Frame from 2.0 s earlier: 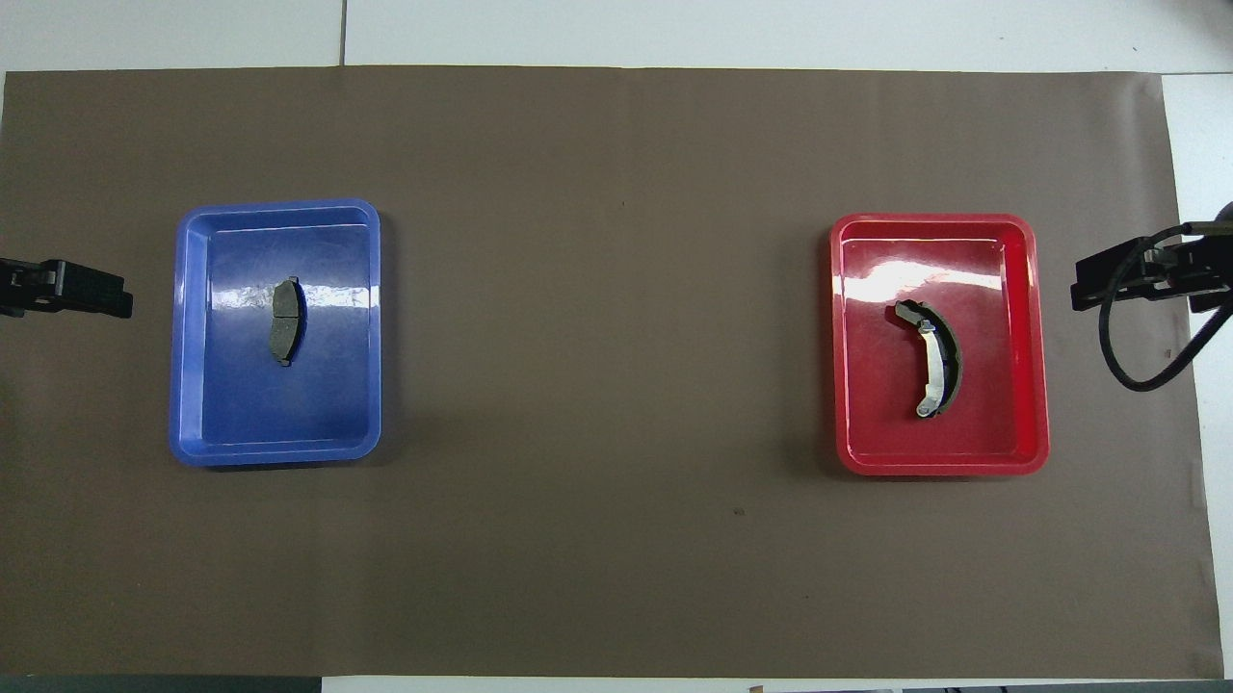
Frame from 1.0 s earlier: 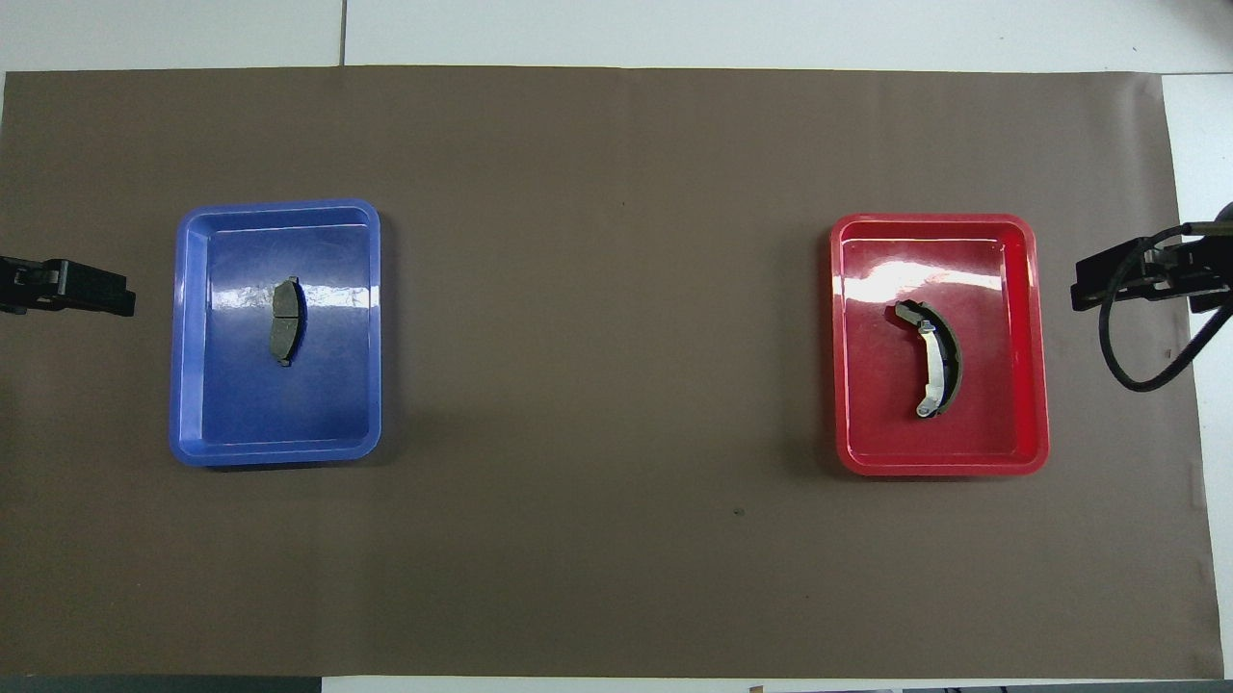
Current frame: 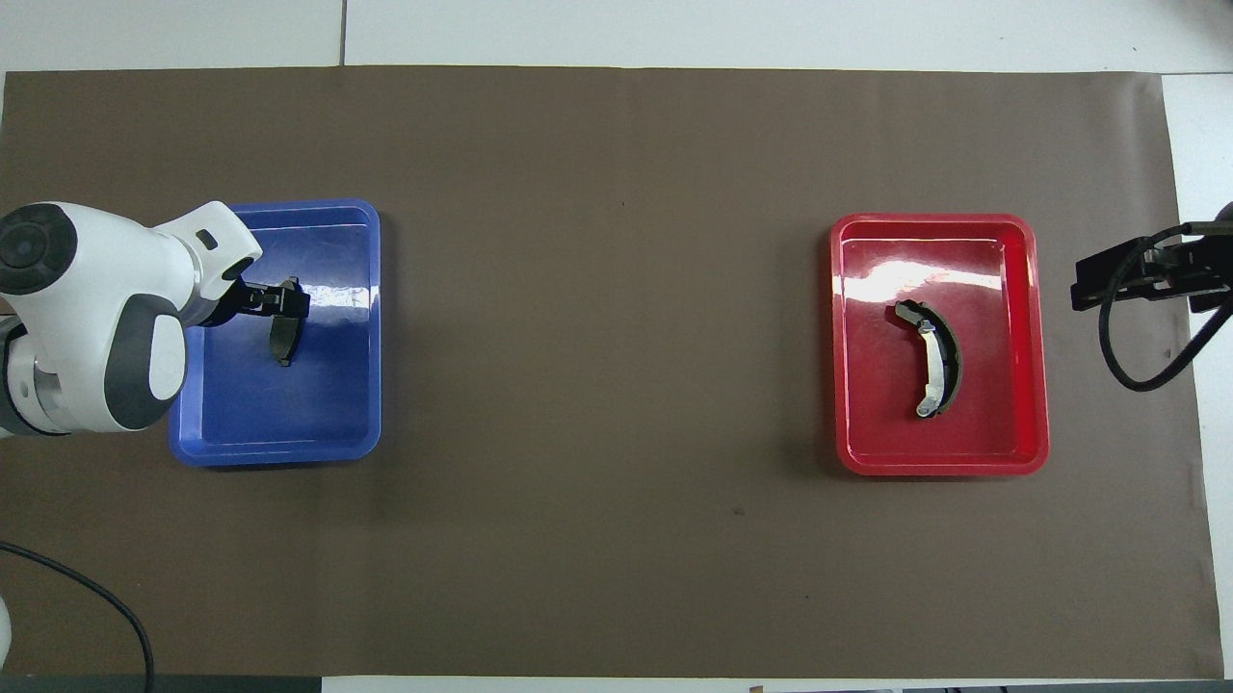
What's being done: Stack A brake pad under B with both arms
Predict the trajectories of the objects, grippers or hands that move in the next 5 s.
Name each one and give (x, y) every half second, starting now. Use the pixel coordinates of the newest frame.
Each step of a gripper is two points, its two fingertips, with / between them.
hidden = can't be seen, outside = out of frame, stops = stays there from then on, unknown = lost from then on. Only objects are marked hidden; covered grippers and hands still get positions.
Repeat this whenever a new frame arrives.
small dark brake pad: (287, 321) (287, 321) (283, 318) (307, 305) (495, 333) (584, 346) stops
curved brake shoe: (932, 358) (932, 358) (932, 358) (932, 358) (932, 358) (932, 358) (932, 358) (932, 359) (931, 360) (874, 345) (723, 335)
robot's left gripper: (294, 306)/(223, 300) (306, 322)/(243, 317) (297, 323)/(261, 323) (305, 305)/(276, 305) (516, 336)/(489, 335) (601, 344)/(564, 342) (538, 321)/(461, 318) (340, 295)/(253, 296) (153, 298)/(50, 298) (116, 317)/(10, 318) (92, 320)/outside
robot's right gripper: (1194, 298)/(1082, 296) (1194, 298)/(1082, 296) (1194, 298)/(1082, 296) (1194, 298)/(1082, 296) (1148, 290)/(1046, 289) (1021, 313)/(944, 319) (979, 334)/(911, 345) (973, 341)/(911, 352) (949, 349)/(920, 354) (914, 320)/(882, 323) (735, 326)/(702, 331)

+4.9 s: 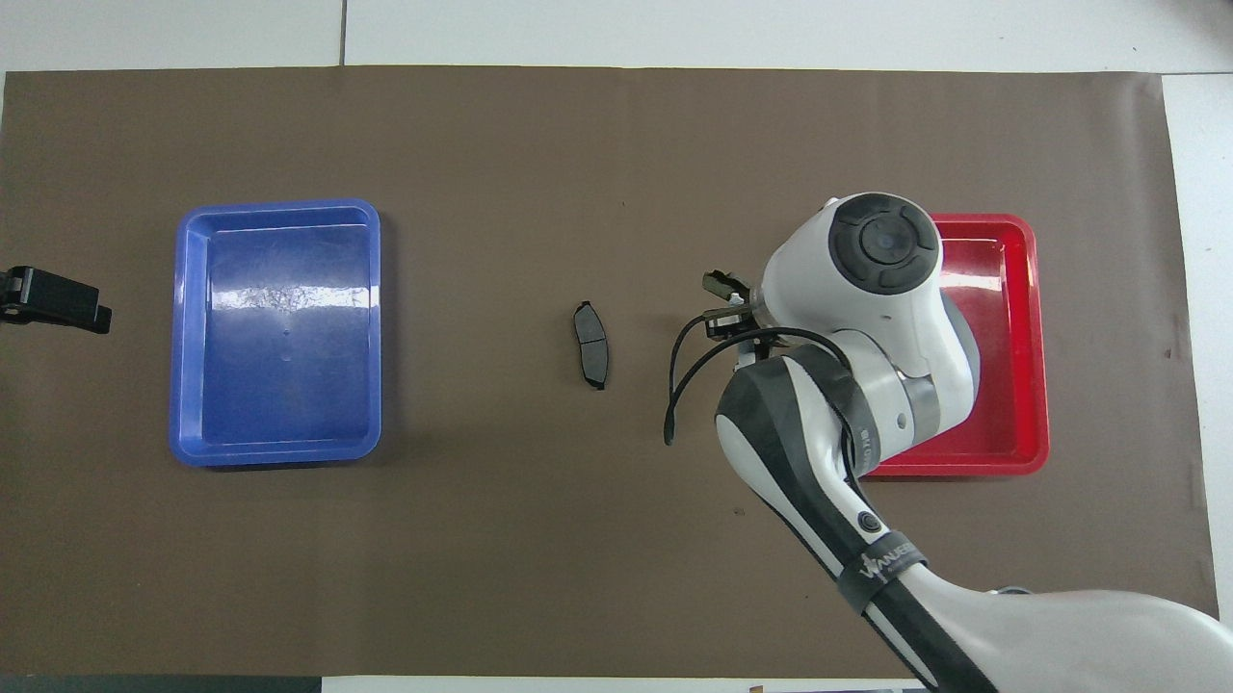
curved brake shoe: (746, 335) (641, 333) (601, 340) stops
robot's right gripper: (769, 325)/(736, 329) (659, 322)/(628, 327) (623, 326)/(592, 332) (626, 319)/(596, 324) (626, 322)/(597, 328) (625, 325)/(596, 331) (628, 321)/(586, 330) (661, 291)/(593, 301) (868, 231)/(788, 221) (1041, 244)/(954, 227) (1165, 295)/(1065, 280)

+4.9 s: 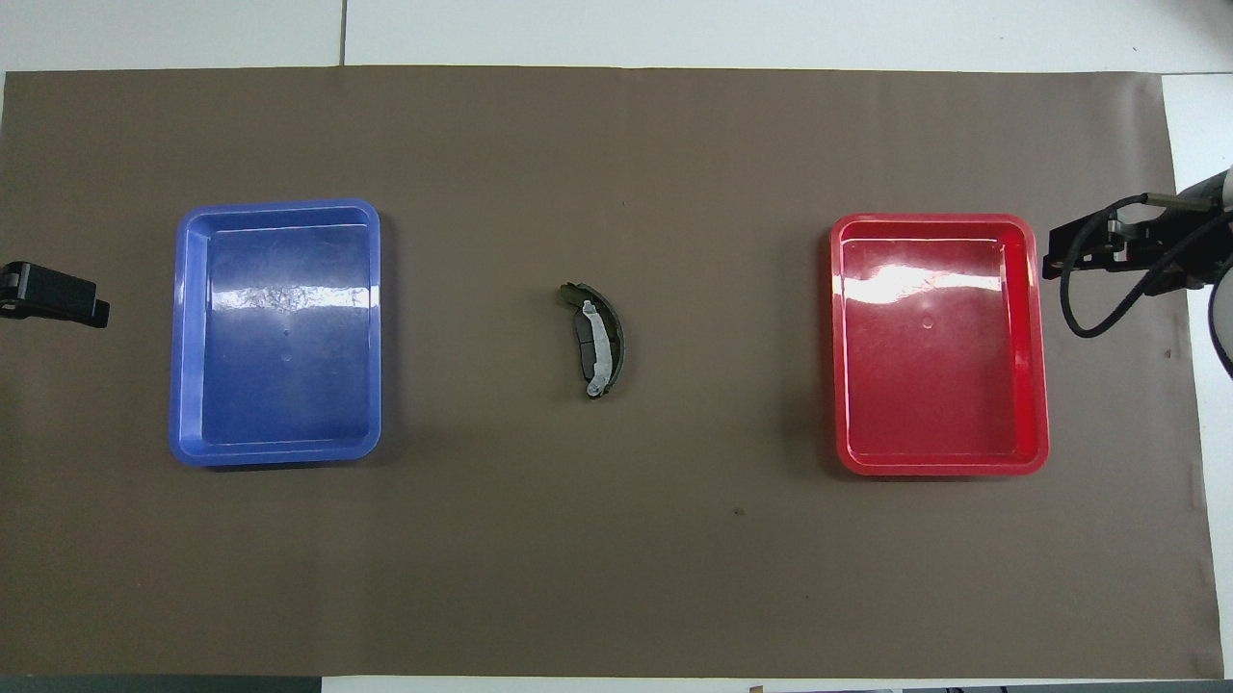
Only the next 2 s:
robot's right gripper: (1148, 282)/(1052, 267) (1206, 315)/(1094, 304) (1204, 308)/(1090, 304) (1220, 311)/(1103, 310) (1218, 310)/(1101, 309)

